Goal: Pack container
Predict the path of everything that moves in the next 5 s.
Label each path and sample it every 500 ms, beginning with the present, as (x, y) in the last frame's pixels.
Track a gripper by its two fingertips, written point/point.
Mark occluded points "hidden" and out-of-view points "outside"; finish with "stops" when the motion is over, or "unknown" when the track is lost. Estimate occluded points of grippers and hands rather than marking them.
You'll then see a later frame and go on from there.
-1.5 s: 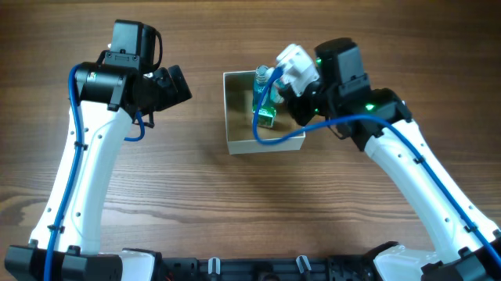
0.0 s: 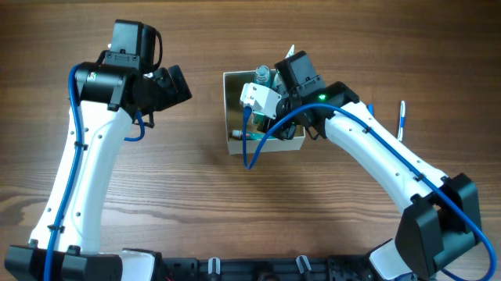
blue razor: (371, 125) (371, 125) (371, 125) (371, 125) (371, 125) (369, 125) (367, 125) (347, 95) hidden (272, 129) (274, 130)
robot's left gripper: (140, 107)/(181, 90) (140, 107)/(181, 90) (140, 107)/(181, 90) (140, 106)/(181, 90) (140, 106)/(181, 89) (140, 106)/(181, 89) (140, 106)/(181, 89) (140, 106)/(181, 89) (140, 107)/(180, 89) (115, 110)/(151, 85) (115, 110)/(152, 85)
robot's right gripper: (259, 129)/(265, 106) (289, 85)/(322, 66) (378, 88)/(420, 90) (357, 120)/(387, 119) (355, 123)/(378, 121) (362, 122)/(370, 122) (365, 122)/(367, 122) (361, 83)/(364, 83) (284, 94)/(286, 92) (265, 115)/(267, 105) (263, 121)/(274, 99)

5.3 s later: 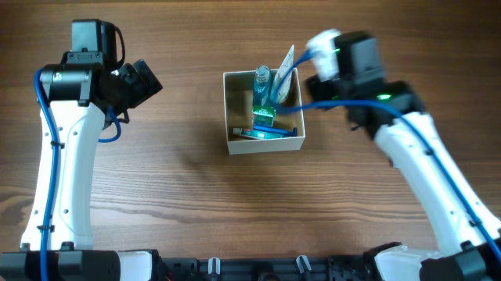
blue and white toothbrush: (400, 134) (400, 134) (400, 134) (400, 134) (400, 134) (400, 134) (399, 134) (395, 121) (388, 99) (368, 93) (327, 109)
robot's right gripper: (317, 81)/(347, 66) (414, 90)/(454, 103) (399, 114)/(432, 126) (393, 118)/(425, 130) (387, 118)/(417, 130) (393, 120)/(410, 127) (399, 123)/(402, 124) (400, 123)/(401, 123) (398, 113)/(399, 113) (337, 71)/(338, 70) (269, 103)/(269, 101)

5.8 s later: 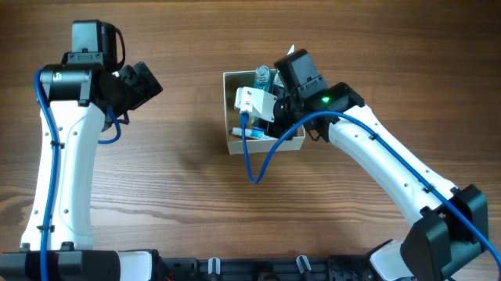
robot's left gripper: (115, 112)/(152, 87) (115, 112)/(152, 87) (115, 112)/(152, 87) (115, 113)/(152, 88) (115, 113)/(152, 88) (115, 113)/(152, 88) (115, 113)/(152, 88) (115, 113)/(152, 88) (117, 108)/(155, 85) (134, 94)/(175, 79) (136, 97)/(180, 86)
robot's right gripper: (254, 124)/(255, 113) (254, 108)/(260, 93) (331, 65)/(344, 63) (318, 97)/(323, 96) (307, 102)/(311, 102) (304, 105)/(308, 104) (303, 105)/(307, 105) (302, 105)/(306, 105) (316, 82)/(328, 83) (340, 64)/(379, 71) (373, 74)/(416, 89)

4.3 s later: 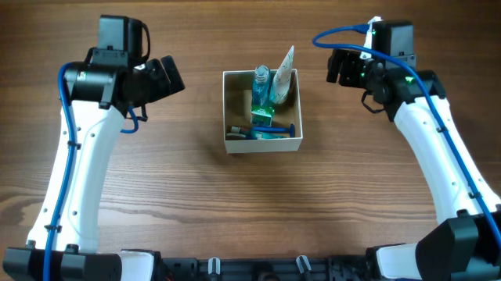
robot's left gripper: (134, 94)/(175, 78) (134, 99)/(176, 86) (131, 133)/(177, 126) (125, 163)/(170, 159) stops
robot's right gripper: (331, 61)/(370, 66) (362, 67)/(403, 80) (375, 124)/(417, 138) (372, 154)/(405, 173) (384, 148)/(391, 182) (387, 180)/(393, 218) (392, 149)/(421, 174) (359, 155)/(407, 145) (354, 153)/(403, 138) (351, 147)/(400, 133) (357, 141)/(404, 134)

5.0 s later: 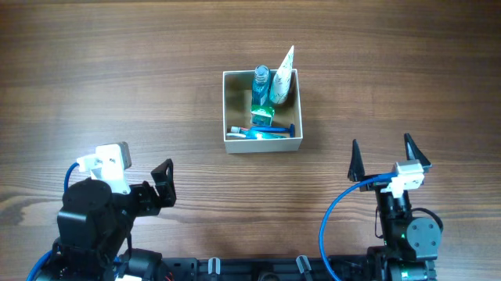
robot's left gripper: (125, 166)/(171, 162) (125, 166)/(171, 162) (125, 166)/(171, 162) (125, 166)/(171, 162) (126, 170)/(171, 165) (127, 173)/(171, 170) (124, 165)/(167, 163) (111, 146)/(154, 142) (112, 146)/(156, 143) (122, 150)/(164, 149) (123, 150)/(165, 149)
robot's right gripper: (357, 141)/(404, 134) (348, 148)/(392, 139) stops

